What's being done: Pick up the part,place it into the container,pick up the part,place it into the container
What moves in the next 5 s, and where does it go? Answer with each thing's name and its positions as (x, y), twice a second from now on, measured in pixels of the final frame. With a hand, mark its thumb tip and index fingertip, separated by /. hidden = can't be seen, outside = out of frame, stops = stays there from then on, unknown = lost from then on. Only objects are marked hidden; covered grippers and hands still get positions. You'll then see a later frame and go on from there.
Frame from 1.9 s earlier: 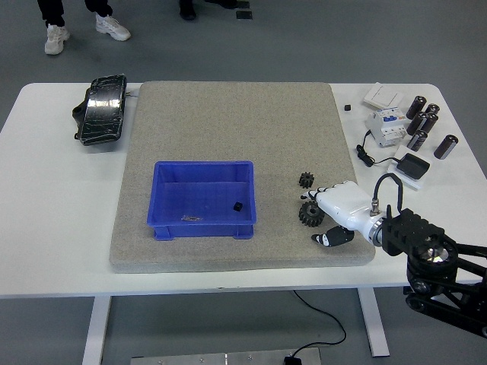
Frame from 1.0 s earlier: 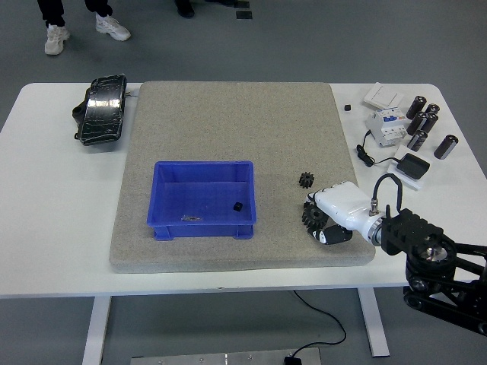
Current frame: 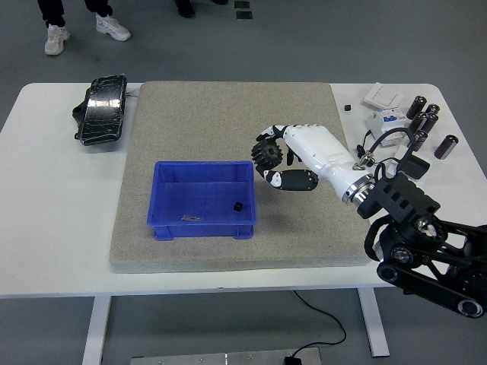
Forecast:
large black gear: (267, 154) (224, 169) (214, 179) (221, 196) (234, 183) stops
white and black robot hand: (259, 170)/(257, 139) (218, 186)/(212, 154) (211, 196)/(202, 165) (215, 205)/(208, 174) (231, 183)/(231, 138) (279, 165)/(284, 128) (291, 183)/(293, 151) (303, 185)/(298, 162) (310, 186)/(301, 169) (307, 189)/(300, 173) (308, 192)/(302, 174)

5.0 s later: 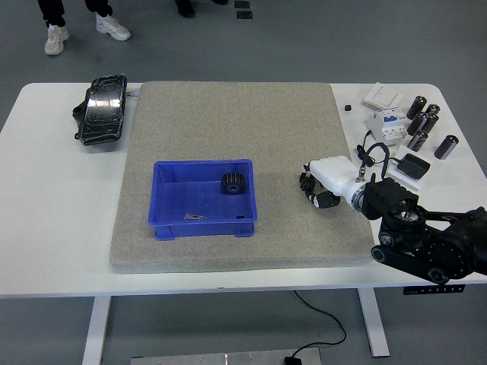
small black gear: (307, 183) (287, 166) (257, 168) (228, 187) (206, 211) (201, 217) stops
white and black robot hand: (308, 192)/(302, 174) (287, 176)/(281, 159) (257, 179)/(250, 161) (230, 198)/(220, 179) (222, 201)/(216, 173) (250, 167)/(252, 140) (287, 147)/(292, 128) (312, 139)/(317, 125) (328, 136)/(333, 125) (332, 131)/(335, 122) (333, 126)/(337, 117)

